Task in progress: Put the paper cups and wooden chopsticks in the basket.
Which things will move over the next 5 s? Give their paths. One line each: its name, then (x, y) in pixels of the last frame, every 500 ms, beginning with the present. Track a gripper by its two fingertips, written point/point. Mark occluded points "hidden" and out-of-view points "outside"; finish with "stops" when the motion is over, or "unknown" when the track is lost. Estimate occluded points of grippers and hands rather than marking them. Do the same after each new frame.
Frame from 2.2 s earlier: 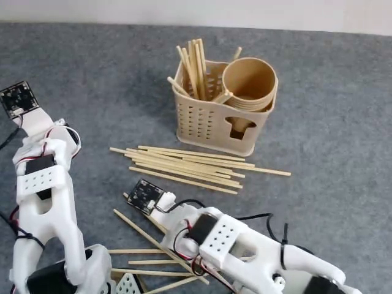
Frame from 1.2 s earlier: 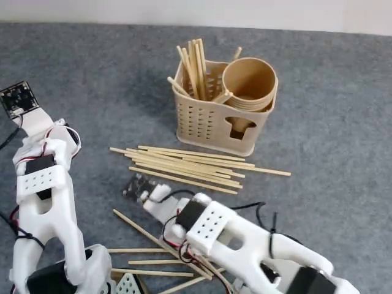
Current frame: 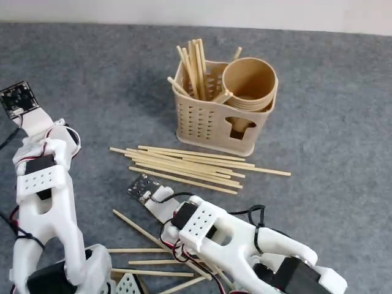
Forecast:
wooden chopstick: (178, 235) (177, 232) (170, 195) (154, 124) (190, 44) (202, 25) (199, 55) (200, 80) (201, 87) stops
wooden chopstick: (192, 246) (192, 242) (198, 228) (179, 165) (198, 78) (202, 49) (204, 80) (208, 105) (209, 109) stops
right gripper: (184, 244)/(190, 238) (183, 241)/(189, 235) (181, 216)/(188, 210) (157, 143)/(170, 137) (186, 41)/(199, 39) (194, 12)/(207, 12) (191, 37)/(212, 30) (186, 81)/(211, 71) (172, 170)/(192, 156) (167, 245)/(181, 230) (162, 252)/(175, 237)

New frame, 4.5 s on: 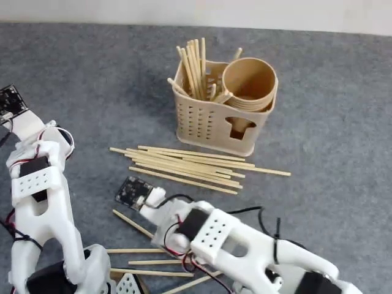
wooden chopstick: (163, 243) (159, 247) (160, 247) (167, 242) (178, 225) (182, 202) (171, 171) (164, 113) (208, 52) (208, 70) (207, 87)
right gripper: (167, 245)/(181, 230) (162, 252)/(175, 237) (161, 255)/(173, 241) (167, 248)/(173, 240) (177, 228)/(181, 223) (177, 203)/(183, 198) (165, 168)/(172, 164) (156, 103)/(168, 103) (202, 49)/(213, 48) (209, 78)/(218, 77) (216, 108)/(223, 107)

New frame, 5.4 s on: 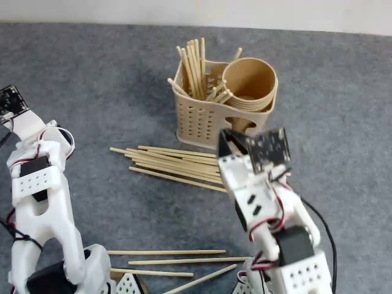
wooden chopstick: (166, 252) (166, 252) (166, 252) (166, 252) (166, 252) (166, 252) (166, 252) (166, 252) (166, 248) (166, 233) (168, 213)
wooden chopstick: (190, 261) (190, 261) (190, 261) (190, 261) (190, 261) (190, 261) (191, 255) (191, 255) (191, 251) (187, 231) (185, 208)
wooden chopstick: (134, 271) (134, 271) (134, 271) (134, 271) (134, 271) (134, 271) (134, 271) (134, 271) (134, 271) (135, 264) (135, 262)
left gripper: (59, 141)/(66, 140) (64, 131)/(71, 130) (93, 129)/(101, 130) (153, 191)/(159, 202) (160, 218)/(164, 232) (167, 244)/(169, 262) (163, 244)/(167, 258) (167, 244)/(170, 258) (175, 245)/(176, 254) (176, 228)/(179, 235) (174, 207)/(178, 214)
right gripper: (221, 131)/(228, 130) (235, 162)/(240, 161) (265, 173)/(271, 171) (276, 189)/(282, 186) (279, 187)/(285, 184) (281, 185)/(287, 183) (284, 181)/(290, 179) stops

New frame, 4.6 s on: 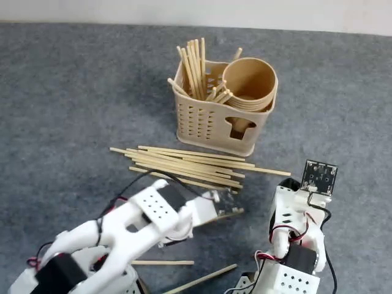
wooden chopstick: (167, 229) (168, 209) (178, 173) (188, 123) (196, 71) (197, 52) (192, 66) (192, 87) (202, 101) (208, 109) (208, 109)
wooden chopstick: (186, 226) (185, 204) (195, 158) (200, 106) (201, 55) (200, 40) (196, 55) (190, 72) (193, 85) (194, 92) (194, 92)
left gripper: (176, 224)/(179, 231) (174, 203)/(178, 209) (182, 163)/(187, 168) (189, 111)/(198, 115) (195, 59)/(207, 60) (192, 37)/(206, 38) (189, 56)/(201, 58) (184, 67)/(197, 69) (177, 67)/(197, 73) (166, 85)/(189, 96) (163, 139)/(179, 153)

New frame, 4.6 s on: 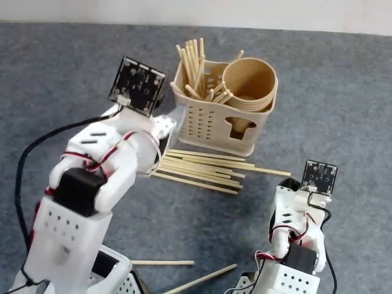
wooden chopstick: (135, 262) (135, 262) (135, 262) (135, 262) (135, 262) (136, 259) (137, 255) hidden hidden (169, 104) (175, 31)
left gripper: (163, 95)/(184, 106) (163, 150)/(178, 164) (162, 206)/(172, 223) (160, 242)/(165, 260) (155, 249)/(158, 266) (154, 252)/(156, 263) (155, 237)/(157, 243) (158, 199)/(160, 205) (167, 159)/(170, 164) (173, 86)/(179, 89) (171, 7)/(181, 7)

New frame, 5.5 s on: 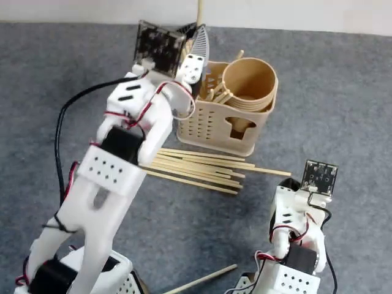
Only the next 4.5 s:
wooden chopstick: (197, 49) (195, 93) (197, 96) stops
wooden chopstick: (183, 181) (183, 181) (183, 181) (183, 181) (183, 181) (183, 181) (183, 182) (178, 193) (174, 201) hidden
left gripper: (196, 24)/(204, 25) (175, 47)/(196, 52) (166, 82)/(187, 91) (168, 126)/(181, 140) (172, 165)/(178, 182) (176, 170)/(178, 185) (179, 174)/(179, 186) (176, 190)/(176, 196) (170, 191)/(170, 197) (163, 175)/(164, 181)

